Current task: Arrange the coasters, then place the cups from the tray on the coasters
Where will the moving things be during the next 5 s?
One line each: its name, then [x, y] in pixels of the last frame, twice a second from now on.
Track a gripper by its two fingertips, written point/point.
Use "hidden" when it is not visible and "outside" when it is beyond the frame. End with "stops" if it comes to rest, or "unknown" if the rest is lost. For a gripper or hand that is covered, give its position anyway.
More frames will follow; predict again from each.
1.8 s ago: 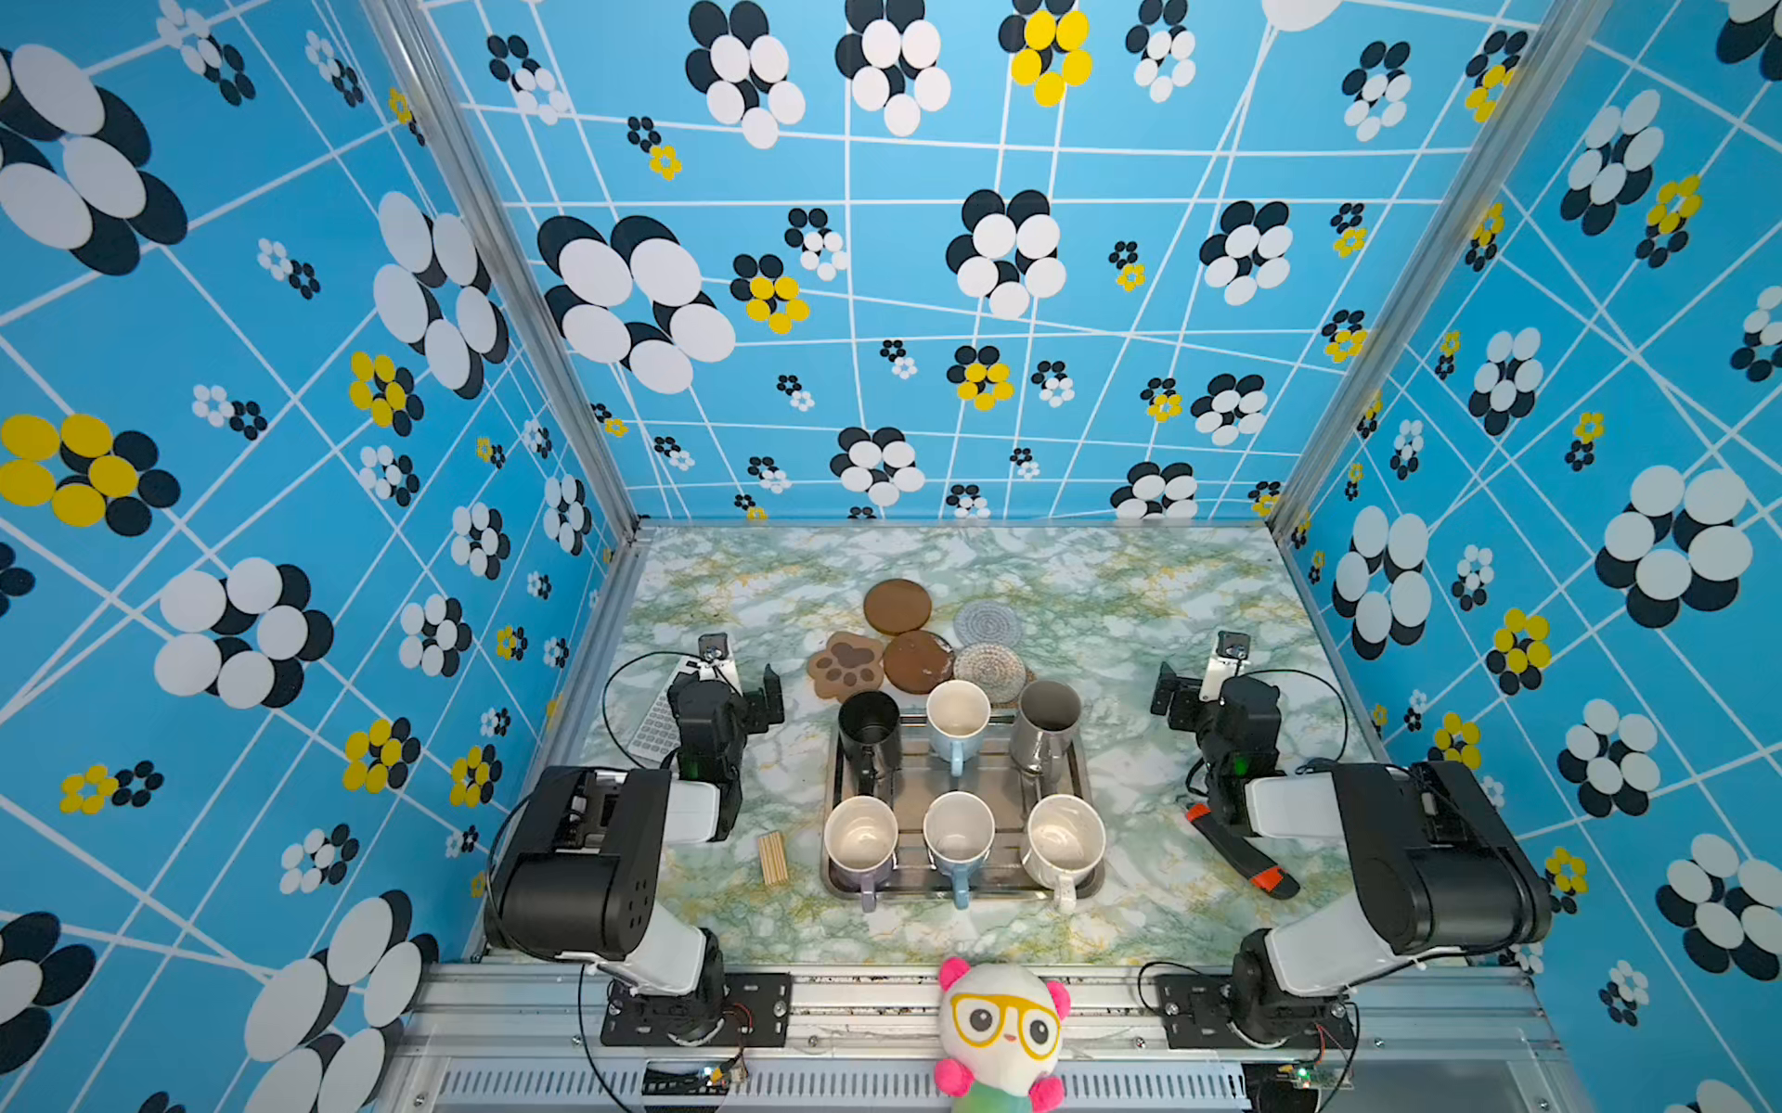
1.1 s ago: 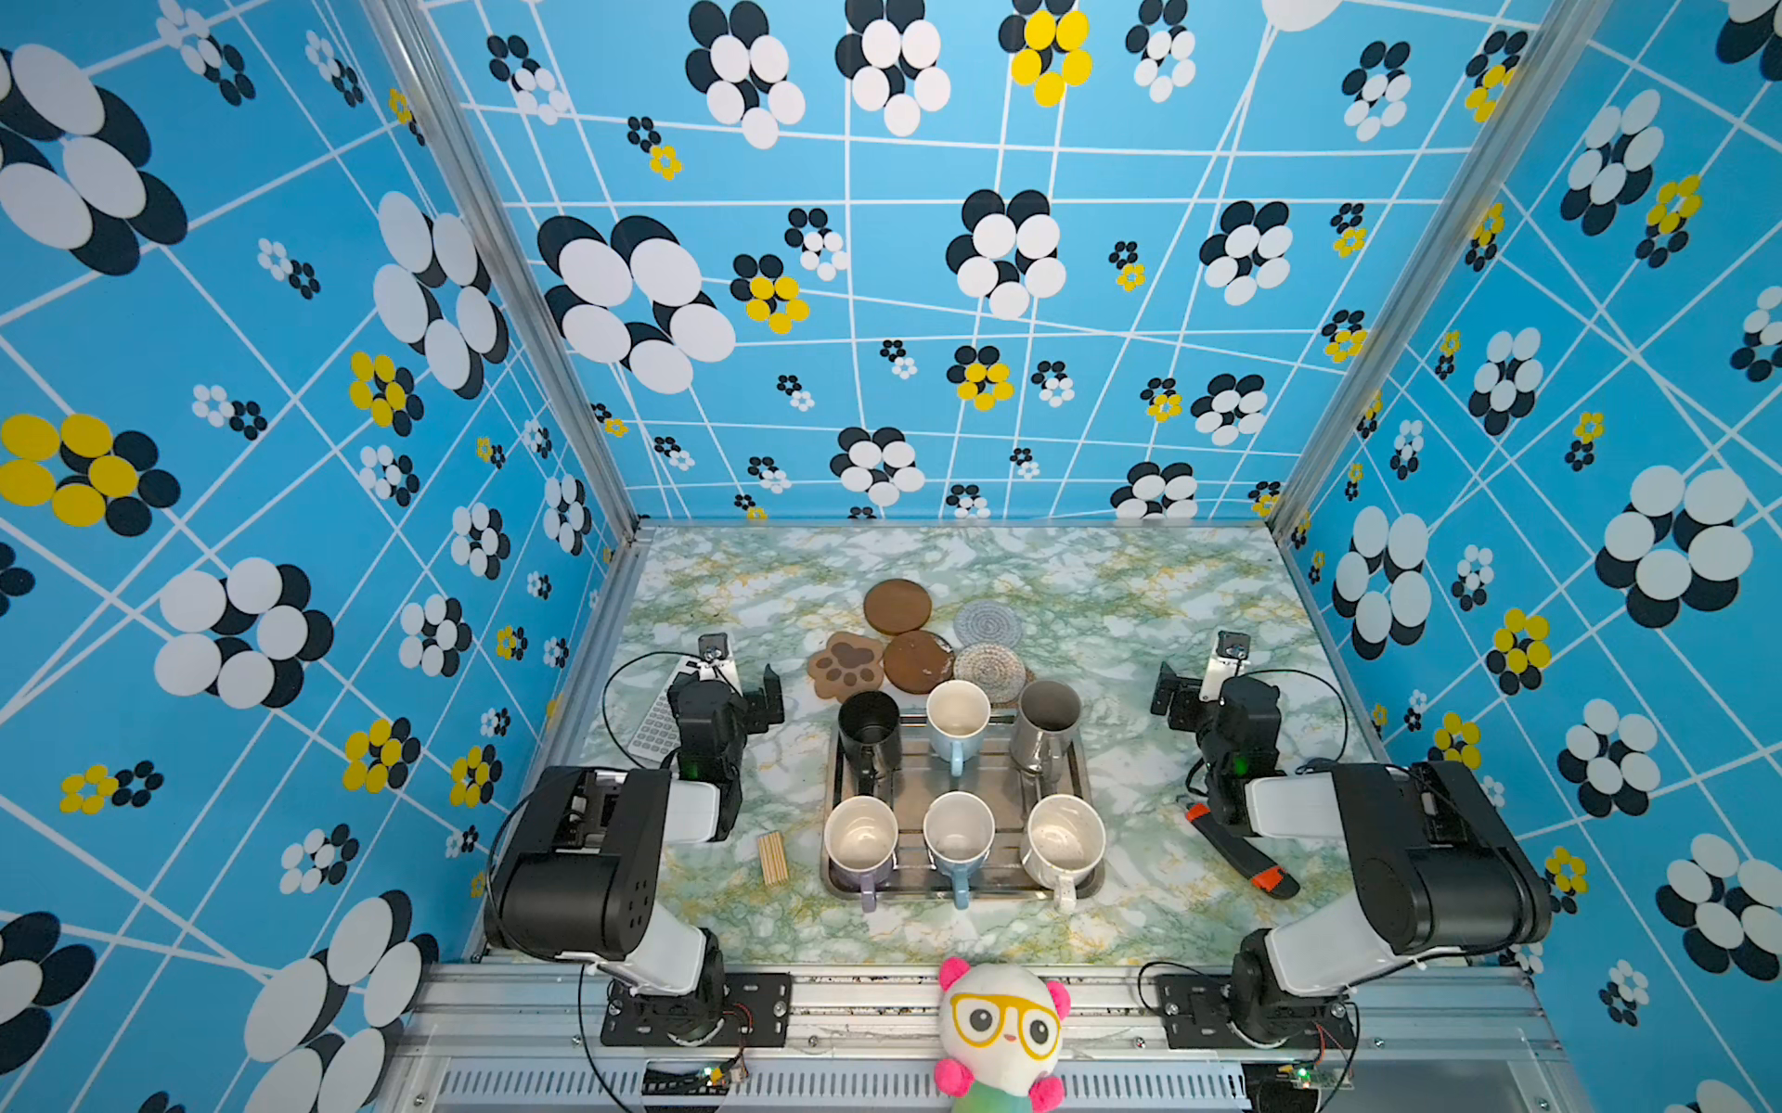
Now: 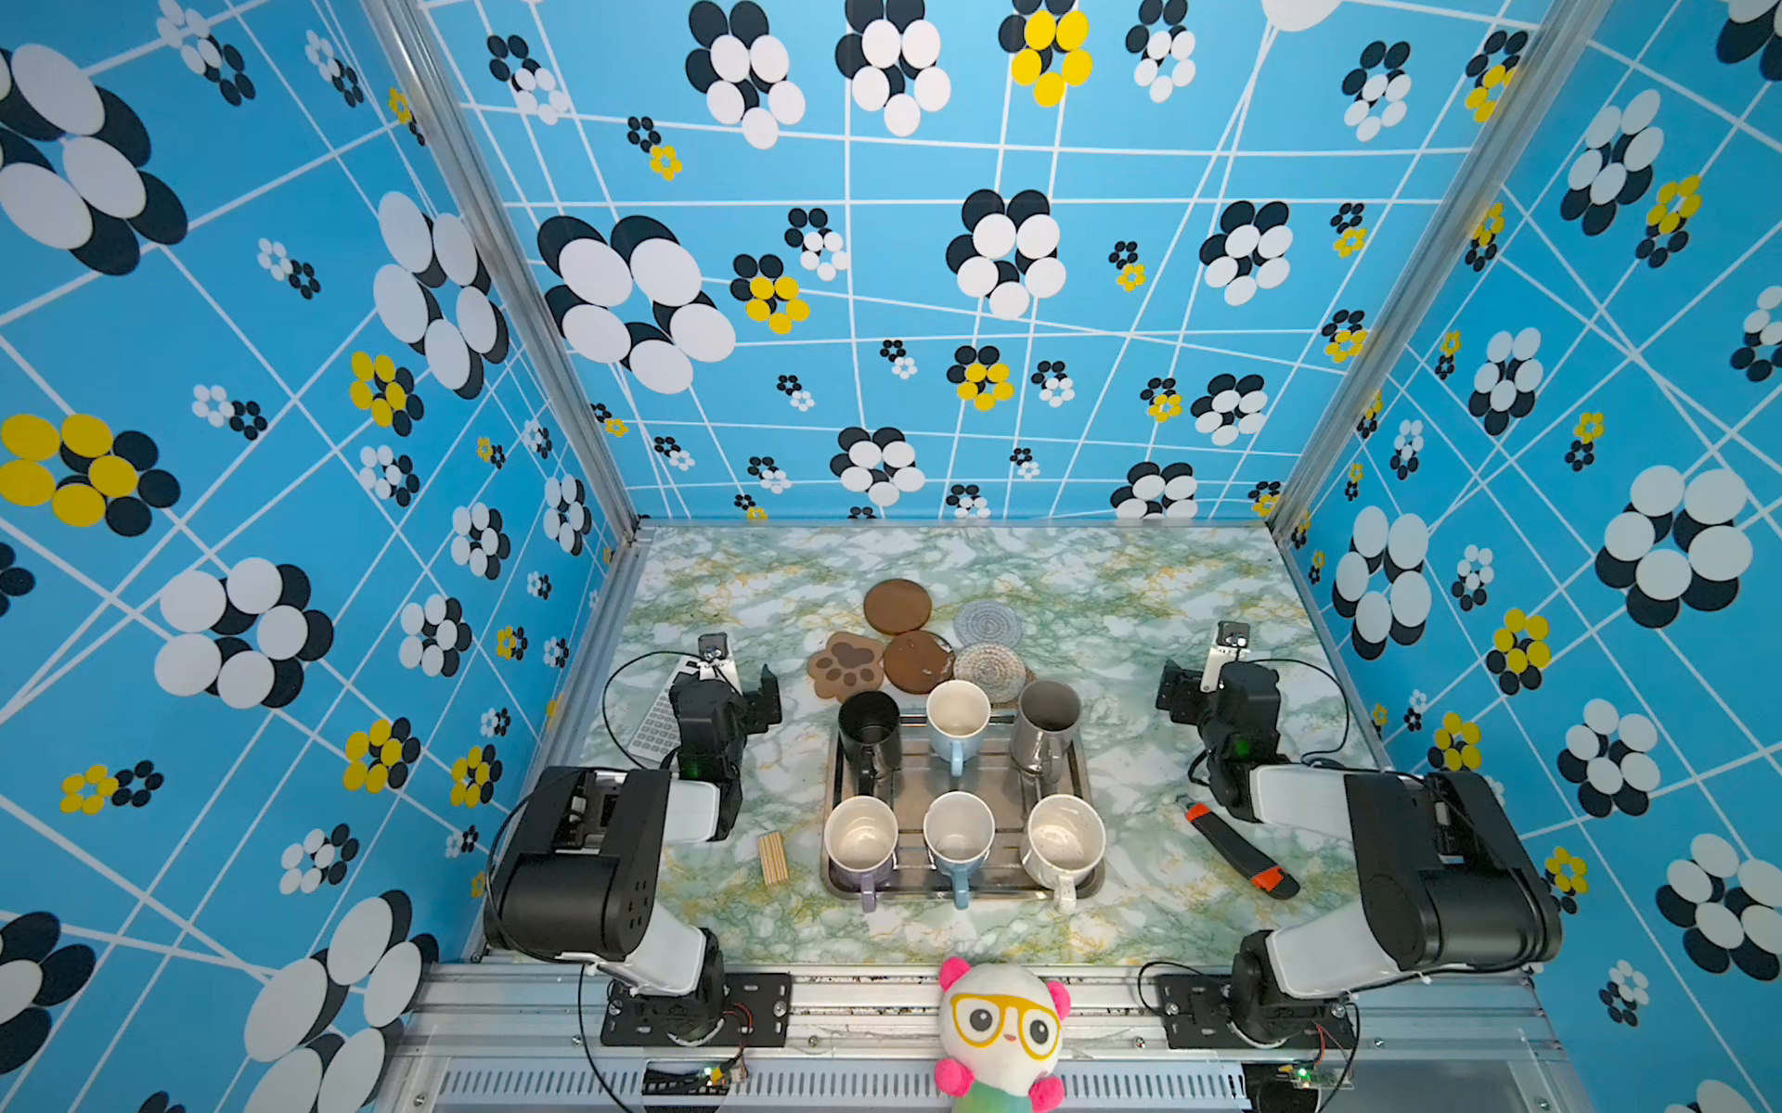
multicolored pale woven coaster: [988, 671] [988, 671] [988, 671] [988, 671] [988, 671] [985, 671] [994, 664] [1007, 656] [1035, 641] [1086, 622] [1117, 628]
left gripper: [771, 671]/[774, 715] [797, 647]/[799, 689] [823, 624]/[823, 664] [843, 621]/[843, 661] [856, 624]/[856, 666] stops
right gripper: [1153, 710]/[1164, 665] [1089, 664]/[1099, 633] [1025, 619]/[1034, 601] [1002, 627]/[1009, 616] [998, 647]/[1003, 639] [1000, 653]/[1005, 644] [1012, 647]/[1018, 639] [1028, 638]/[1034, 631] [1059, 623]/[1064, 617] [1113, 609]/[1119, 603] [1145, 620]/[1151, 614]

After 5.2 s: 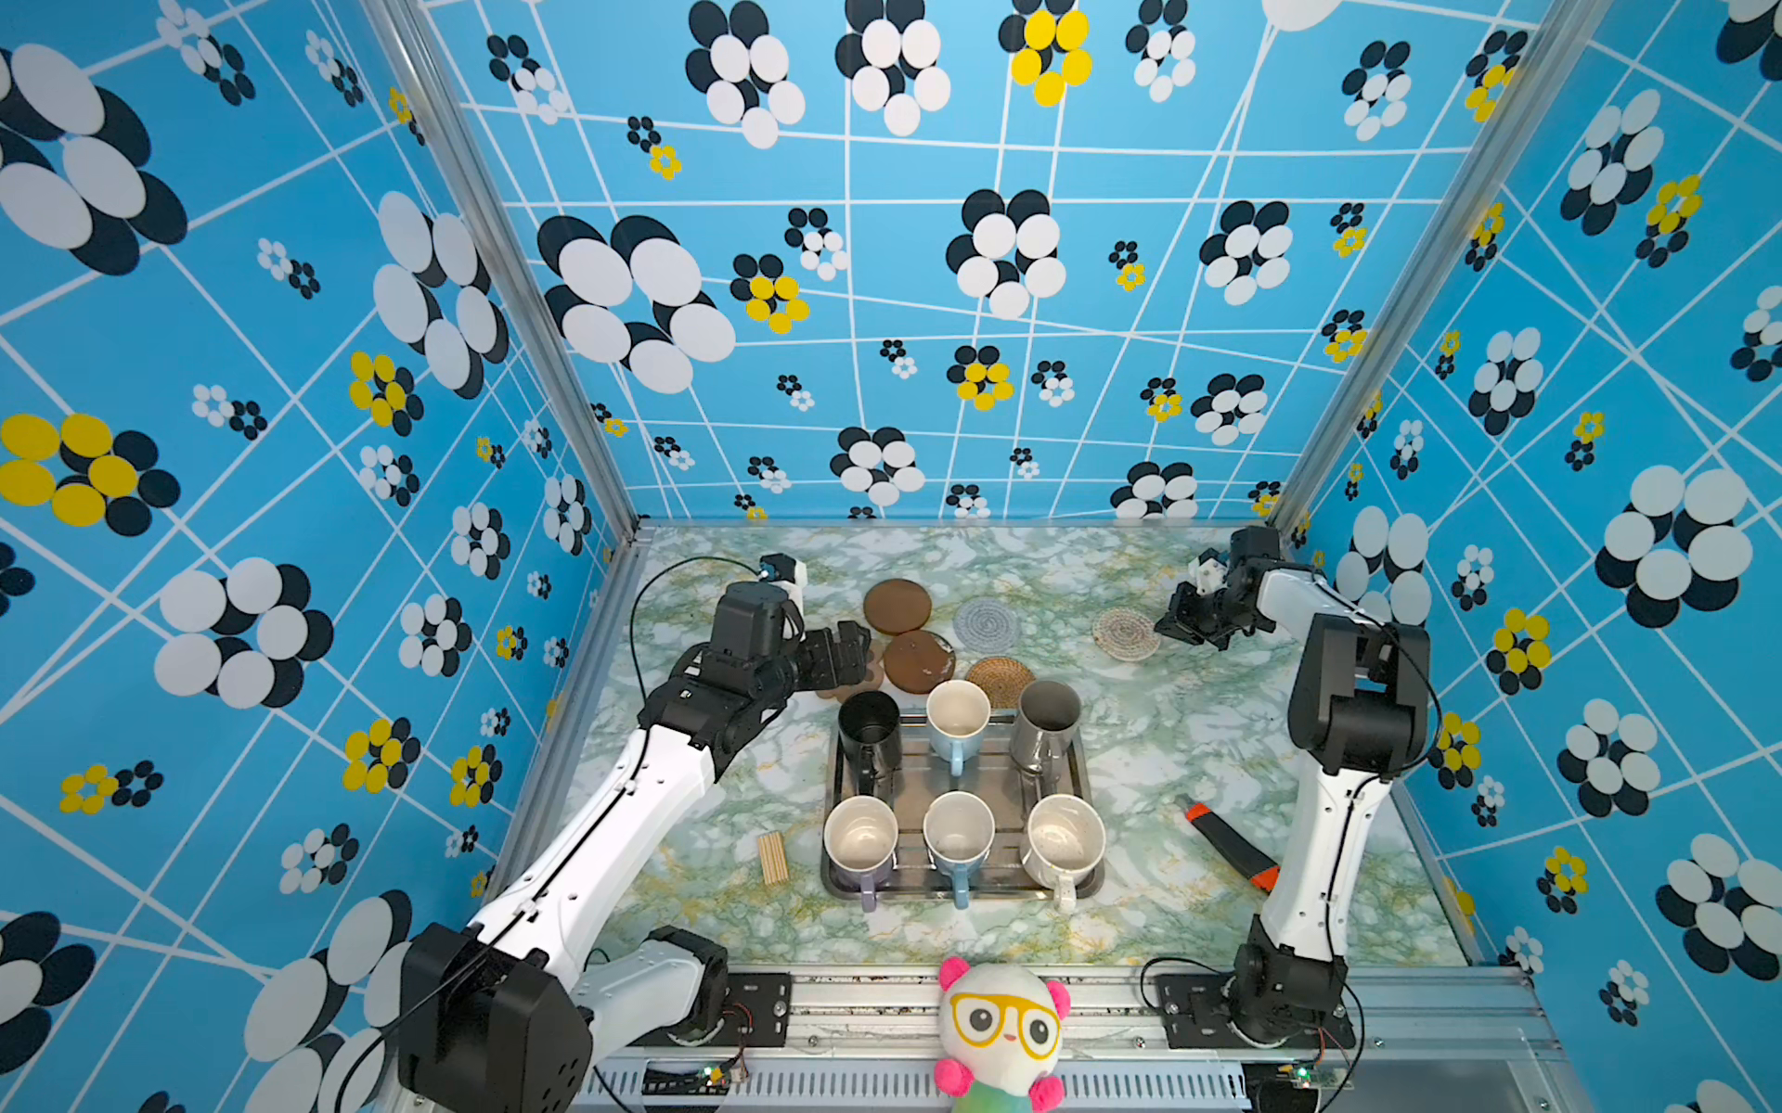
tan rattan coaster: [997, 682] [997, 682] [997, 682] [997, 682] [997, 682] [997, 682] [1005, 679] [1045, 660] [1064, 648] stops
right gripper: [1153, 629]/[1158, 623] [1157, 631]/[1165, 619] [1167, 612]/[1176, 598] [1078, 595]/[1086, 582] [997, 657]/[1002, 643] [991, 668]/[997, 659] [1005, 662]/[1011, 657] [1047, 646]/[1052, 640] [1061, 626]/[1066, 620] [1072, 605]/[1078, 600] [1072, 620]/[1077, 615]

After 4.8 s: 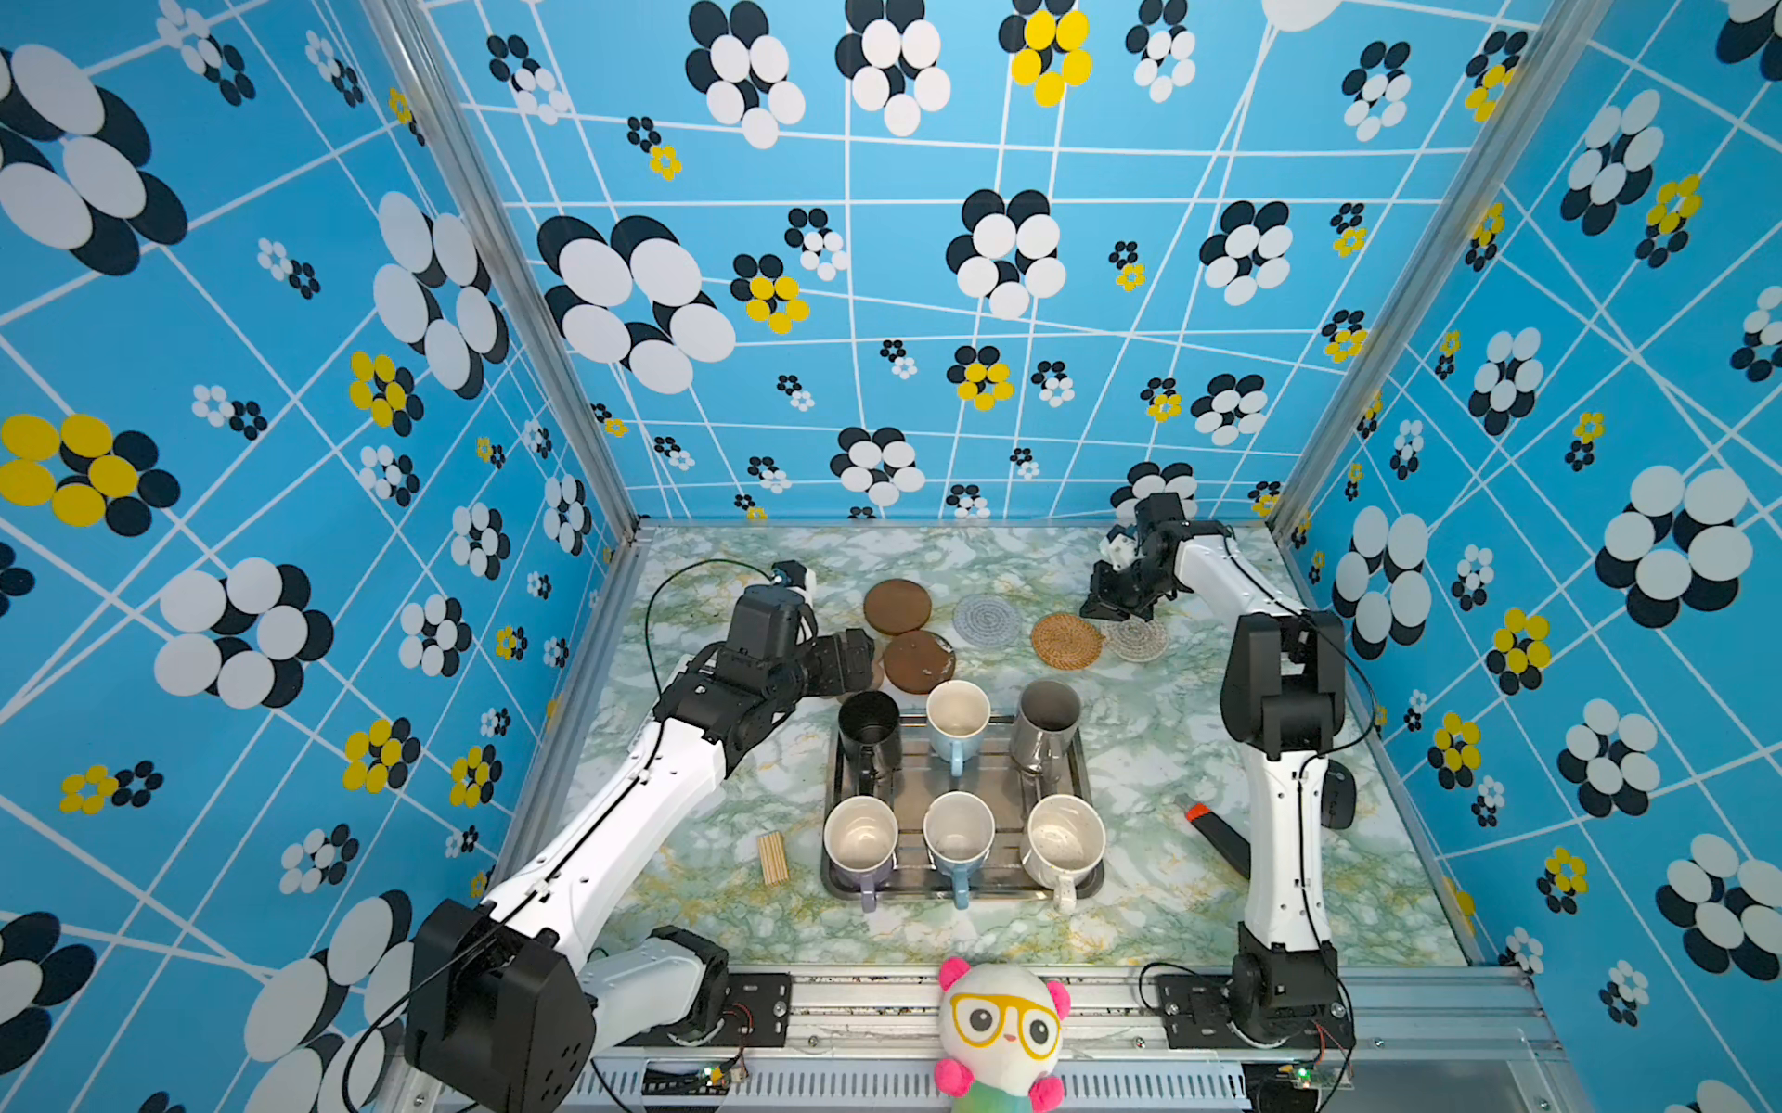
right gripper: [1078, 615]/[1083, 609] [1059, 631]/[1065, 626] [1051, 635]/[1056, 629] [1055, 625]/[1061, 620] [1064, 623]/[1069, 618] [1065, 627]/[1071, 621] [1065, 619]/[1071, 613] [1015, 607]/[1021, 602] [985, 616]/[990, 610] [987, 626]/[993, 620] [990, 634]/[995, 628]

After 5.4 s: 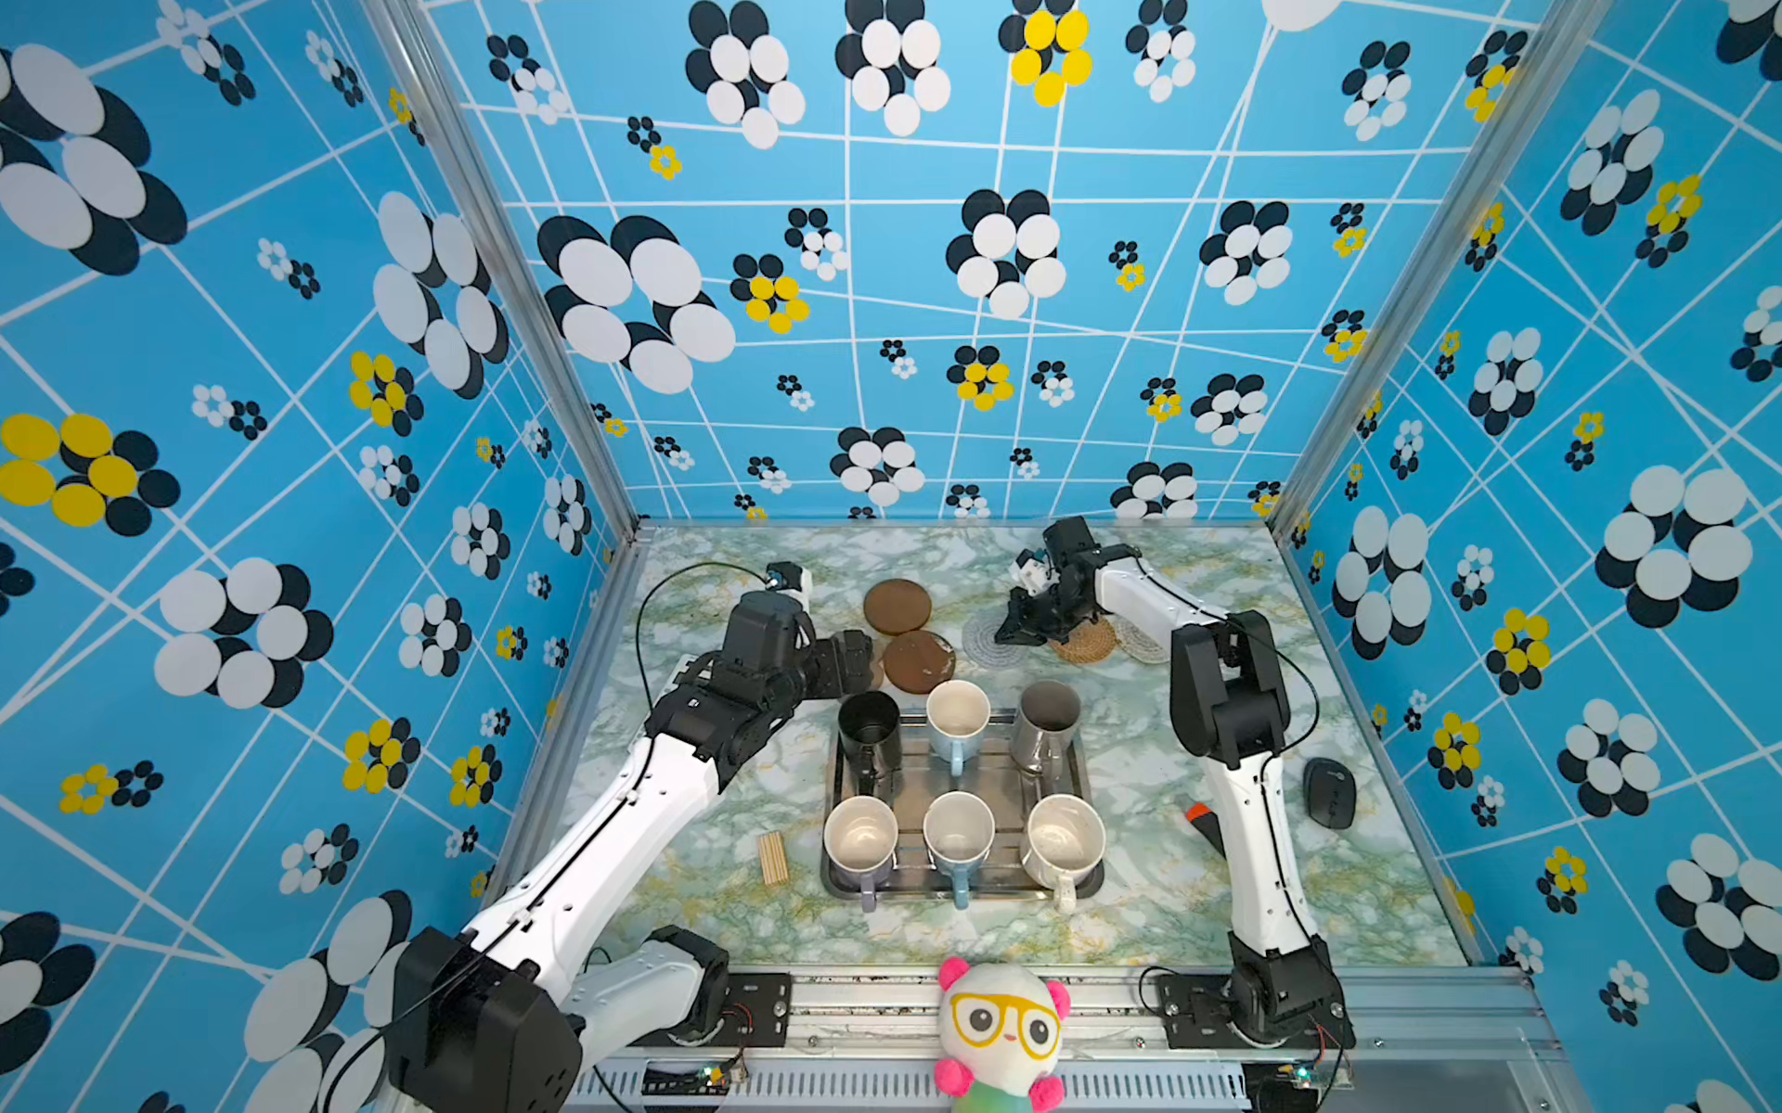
paw-shaped coaster: [846, 665] [846, 665] [846, 665] [846, 665] [846, 665] [846, 665] [844, 666] [840, 667] [827, 659] [809, 641] [799, 633]
left gripper: [869, 640]/[869, 684] [868, 643]/[868, 687] [865, 639]/[865, 683] [864, 625]/[863, 666] [882, 641]/[877, 657] [892, 658]/[886, 664] [891, 670]/[885, 675] [886, 677]/[880, 683] [873, 672]/[867, 678] [856, 647]/[851, 653] [846, 634]/[841, 640]
right gripper: [991, 640]/[997, 634] [998, 637]/[1003, 631] [1003, 623]/[1009, 617] [1013, 582]/[1019, 577] [1028, 612]/[1034, 607] [1030, 625]/[1036, 619] stops

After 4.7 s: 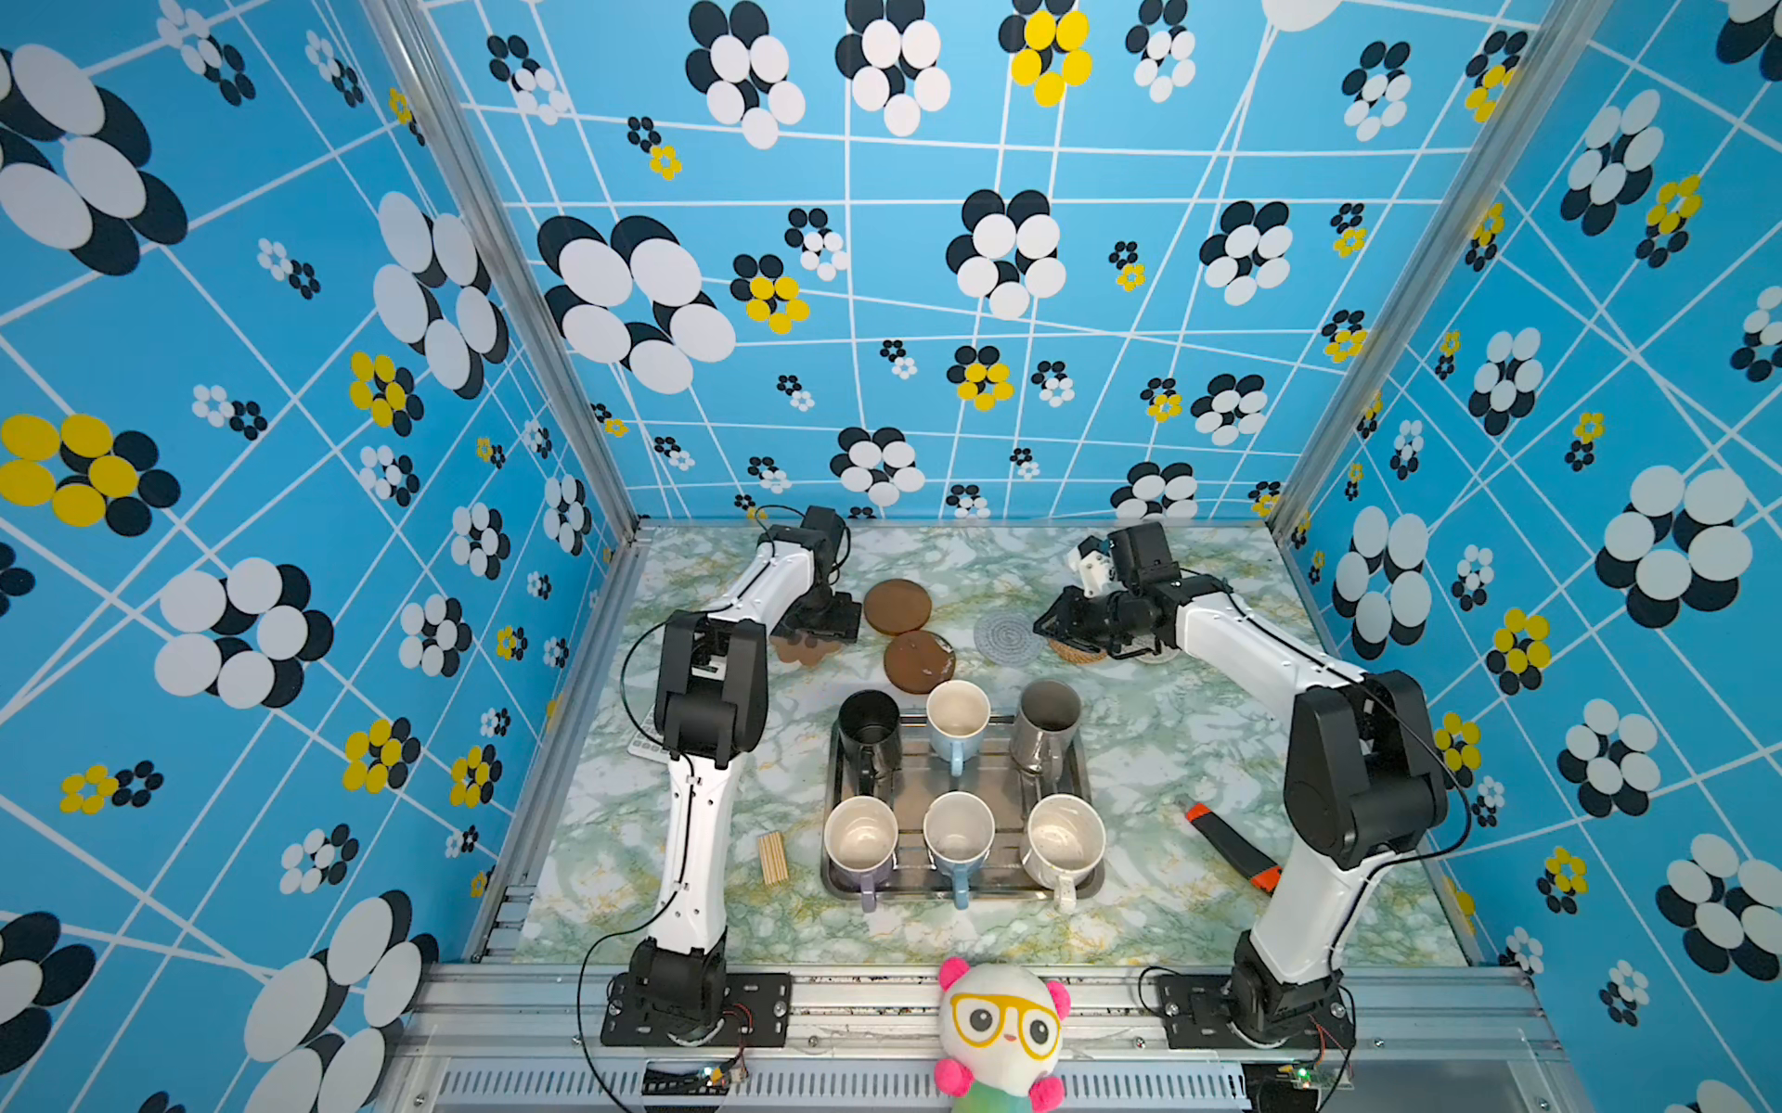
round brown wooden coaster: [897, 607] [897, 607] [897, 607] [897, 607] [897, 607] [895, 607] [894, 607] [893, 607] [891, 609] [871, 620] [860, 626]
left gripper: [852, 637]/[846, 643] [843, 633]/[837, 638] [848, 607]/[844, 615] [845, 577]/[844, 605] [847, 591]/[847, 628] [849, 607]/[849, 647] [847, 609]/[847, 652] [844, 614]/[844, 657] stops
right gripper: [1033, 629]/[1039, 623] [1033, 629]/[1039, 623] [1011, 573]/[1016, 568] [958, 557]/[964, 551] [937, 574]/[933, 560] [927, 589]/[915, 570] [922, 593]/[910, 573] [920, 593]/[909, 574] [917, 593]/[906, 576] [899, 608]/[888, 591] [891, 615]/[880, 598]

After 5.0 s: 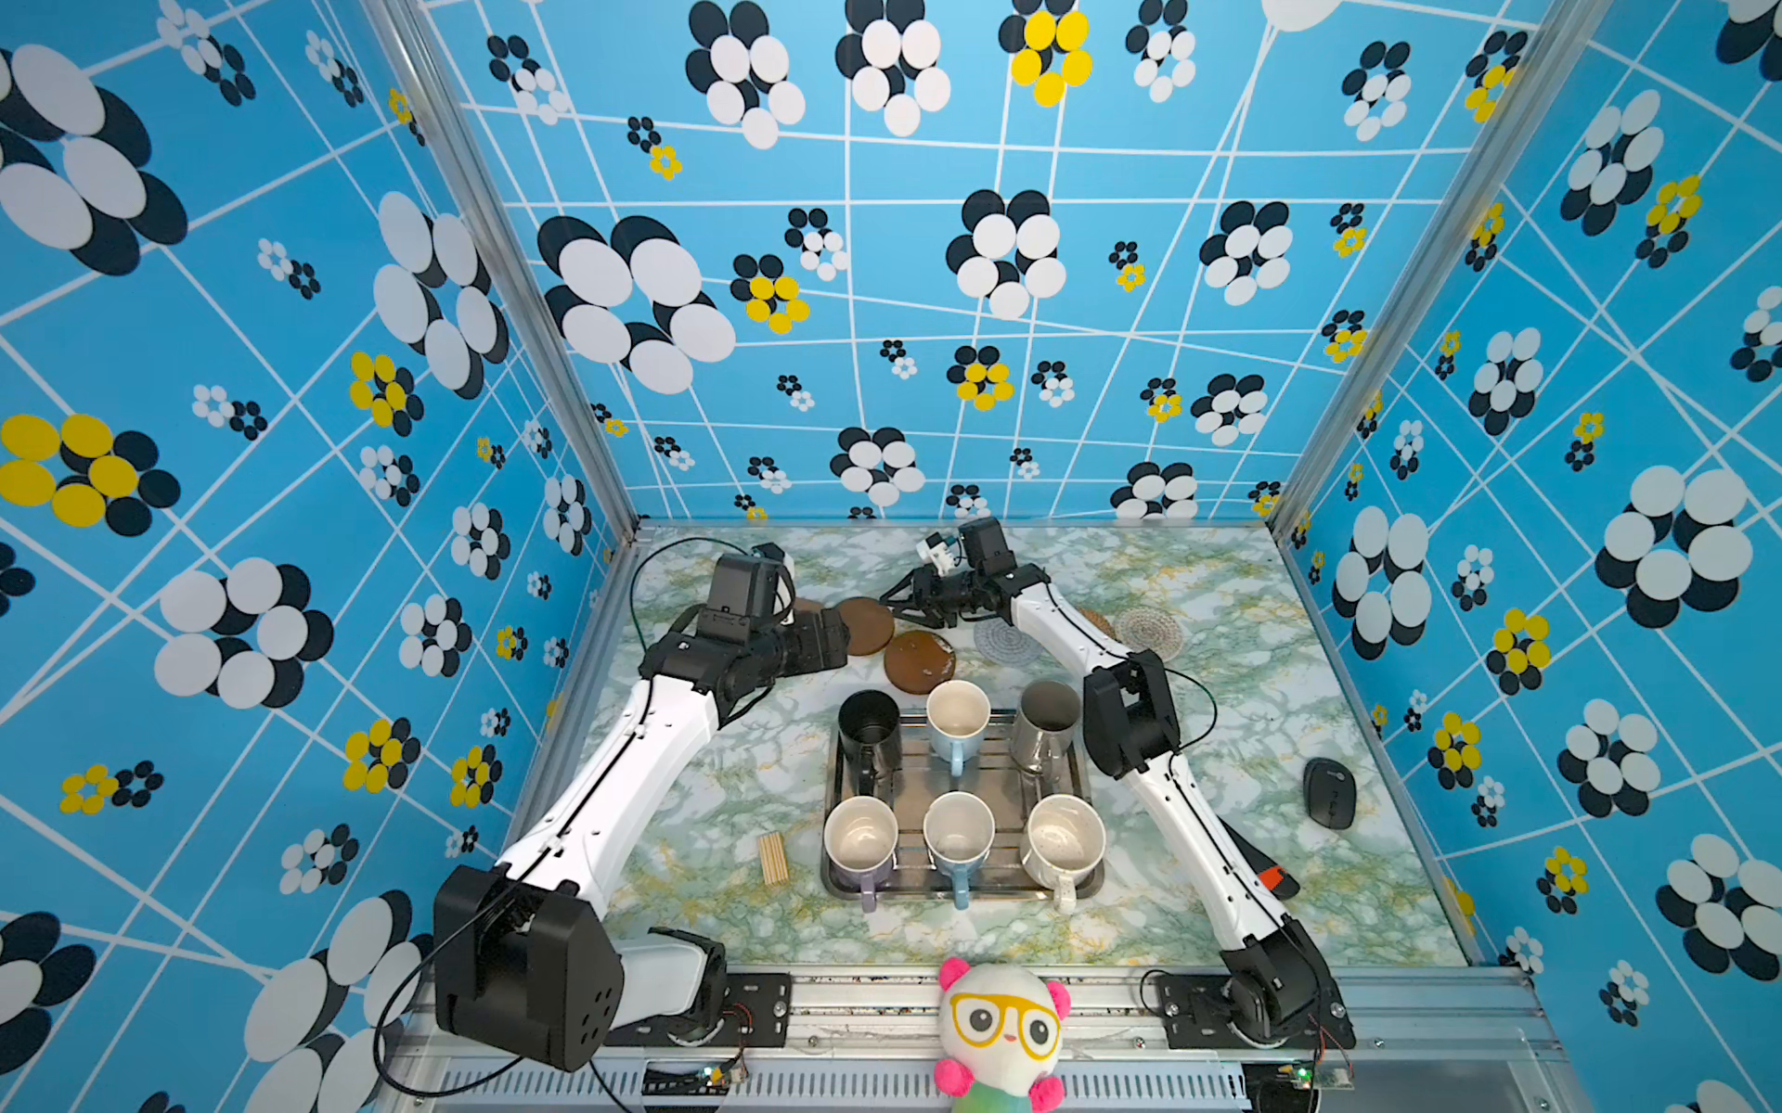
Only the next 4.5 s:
left gripper: [844, 623]/[844, 665] [870, 593]/[868, 627] [890, 593]/[886, 616] [899, 616]/[894, 631] [908, 640]/[902, 646] [908, 657]/[902, 662] [912, 661]/[907, 667] [916, 665]/[910, 671] [921, 661]/[915, 666] [926, 646]/[921, 652]
right gripper: [891, 615]/[880, 598] [935, 559]/[930, 549] [962, 564]/[960, 555] [964, 609]/[966, 600] [966, 654]/[972, 646] [963, 659]/[969, 651] [962, 661]/[966, 653] stops

